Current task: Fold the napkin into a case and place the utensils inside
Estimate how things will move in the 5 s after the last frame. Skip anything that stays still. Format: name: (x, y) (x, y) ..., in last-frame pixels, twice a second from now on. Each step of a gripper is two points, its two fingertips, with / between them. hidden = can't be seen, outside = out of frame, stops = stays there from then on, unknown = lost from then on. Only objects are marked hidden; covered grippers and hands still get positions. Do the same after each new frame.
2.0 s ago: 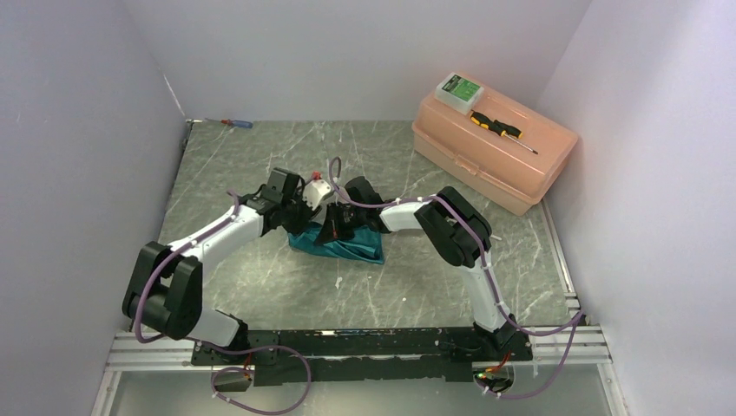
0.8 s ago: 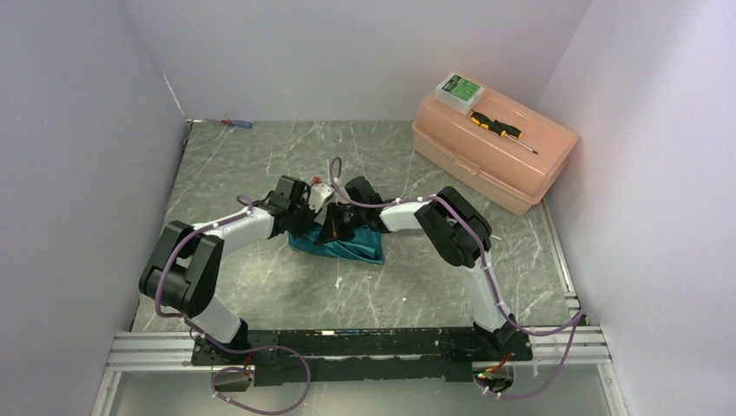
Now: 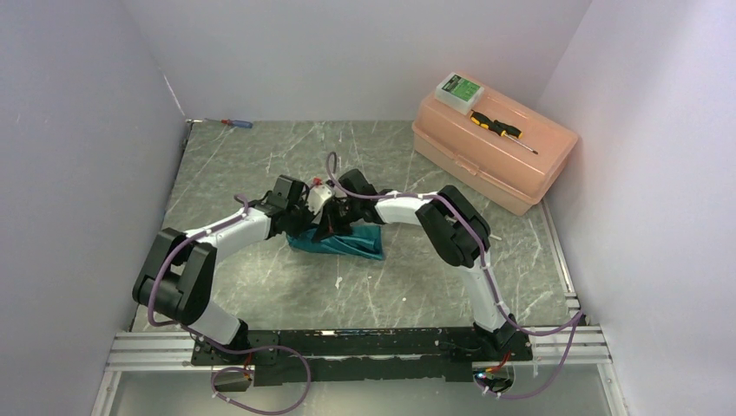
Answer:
right gripper: (312, 239)/(315, 241) (309, 235)/(312, 237) (309, 236)/(313, 238) (308, 233)/(312, 235) (308, 233)/(312, 235) (308, 235)/(312, 238) (308, 236)/(312, 238) (308, 236)/(312, 238) (309, 235)/(312, 237) (310, 233)/(313, 235) (320, 226)/(326, 233)

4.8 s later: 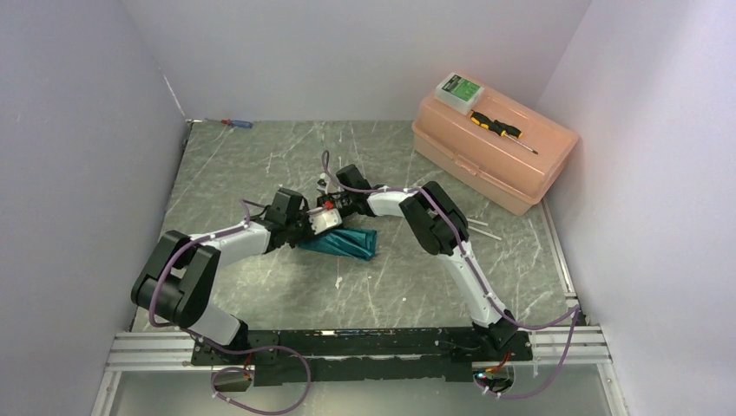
right gripper: (312, 231)/(316, 234) (337, 215)/(348, 230) (364, 240)/(378, 248) (362, 257)/(372, 265) (359, 257)/(366, 265) (356, 257)/(362, 263) (363, 251)/(368, 258) (369, 246)/(373, 252) (365, 242)/(368, 246) (365, 241)/(369, 246) (367, 242)/(375, 253)

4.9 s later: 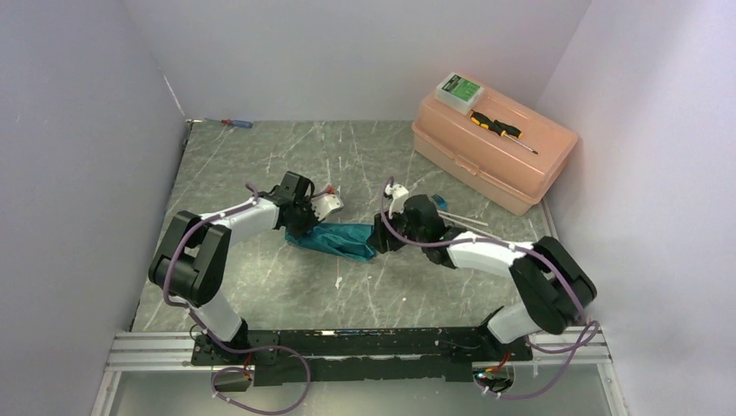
right gripper: (368, 241)/(376, 253) (356, 248)/(365, 259) (344, 255)/(353, 265) (340, 257)/(349, 267) (341, 257)/(350, 267) (342, 256)/(351, 267) (339, 250)/(346, 257) (341, 245)/(347, 250) (343, 241)/(347, 244) stops

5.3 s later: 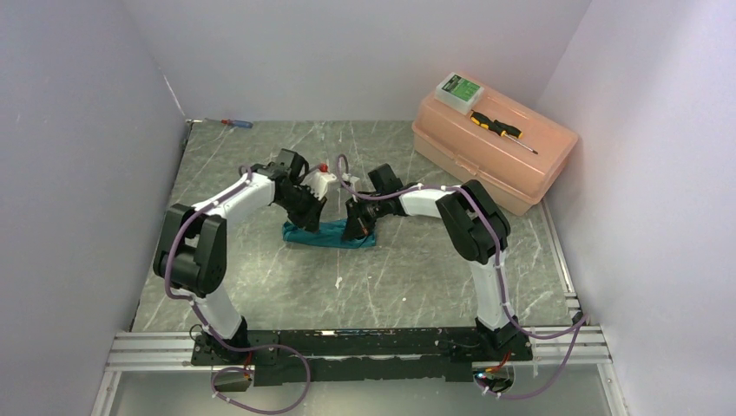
left gripper: (314, 231)/(317, 230) (312, 229)/(316, 228) (311, 226)/(314, 225) (311, 211)/(314, 210) (311, 232)/(315, 231) stops
right gripper: (343, 238)/(346, 240) (343, 239)/(346, 241) (343, 241)/(346, 243) (343, 241)/(346, 244) (343, 241)/(346, 244) (343, 241)/(346, 244) (340, 239)/(346, 242) (351, 230)/(361, 235) (352, 235)/(363, 241) (348, 244)/(359, 251) (349, 243)/(358, 248)

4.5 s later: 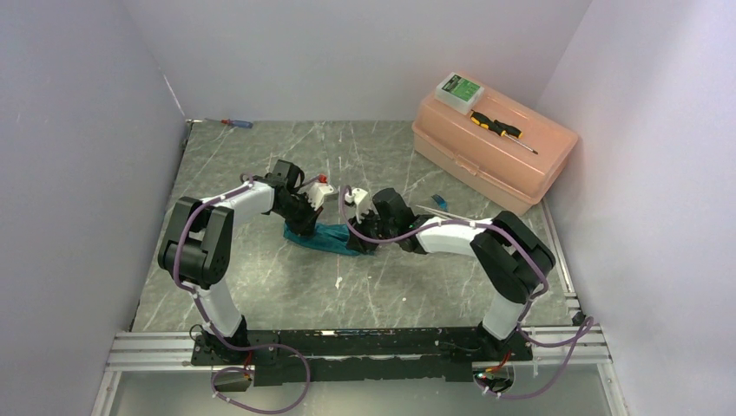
left gripper: (308, 236)/(312, 234) (308, 231)/(311, 230) (309, 224)/(313, 223) (313, 216)/(317, 215) (324, 217)/(328, 215) (333, 218)/(336, 217) (336, 219)/(339, 218) (334, 218)/(338, 217) (331, 214)/(334, 213) (325, 213)/(329, 211) (319, 225)/(323, 223)
right gripper: (347, 245)/(359, 252) (349, 243)/(358, 248) (351, 242)/(357, 245) (354, 238)/(357, 240) (351, 237)/(354, 239) (350, 235)/(353, 237) (350, 232)/(354, 234) stops

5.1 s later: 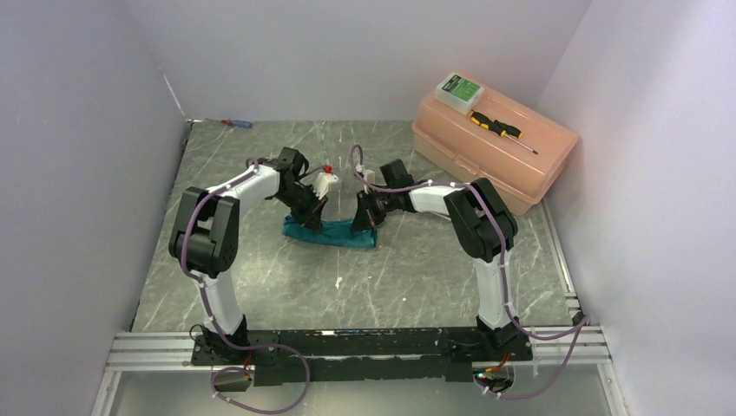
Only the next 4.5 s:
left gripper: (317, 230)/(321, 229) (314, 230)/(317, 229) (313, 229)/(317, 228) (313, 229)/(316, 228) (309, 224)/(316, 225) (305, 220)/(315, 221) (296, 218)/(308, 219) (288, 222)/(298, 220) (290, 226)/(297, 224) (289, 232)/(295, 229)
right gripper: (351, 229)/(354, 231) (350, 232)/(357, 235) (340, 229)/(352, 236) (329, 226)/(347, 238) (323, 228)/(343, 240) (318, 230)/(338, 241) stops

